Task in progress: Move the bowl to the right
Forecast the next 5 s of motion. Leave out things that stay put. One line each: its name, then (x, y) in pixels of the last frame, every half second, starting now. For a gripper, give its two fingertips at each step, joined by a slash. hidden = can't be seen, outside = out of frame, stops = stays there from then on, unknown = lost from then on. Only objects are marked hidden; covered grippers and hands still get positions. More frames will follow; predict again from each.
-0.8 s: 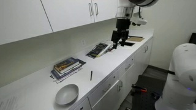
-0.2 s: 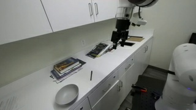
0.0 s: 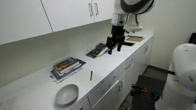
gray bowl: (67, 95) (67, 95) (67, 95) (67, 95) (67, 95) (65, 92) (71, 81) (75, 73) (77, 74) stops
gripper: (118, 51)/(110, 54) (104, 68)/(93, 72) (92, 78)/(81, 82) (84, 84)/(73, 89) (81, 89)/(75, 92) (77, 89)/(76, 89) (81, 78)/(80, 78) (84, 72)/(83, 72) (86, 73)/(86, 73) (87, 72)/(83, 71) (93, 63)/(85, 64)

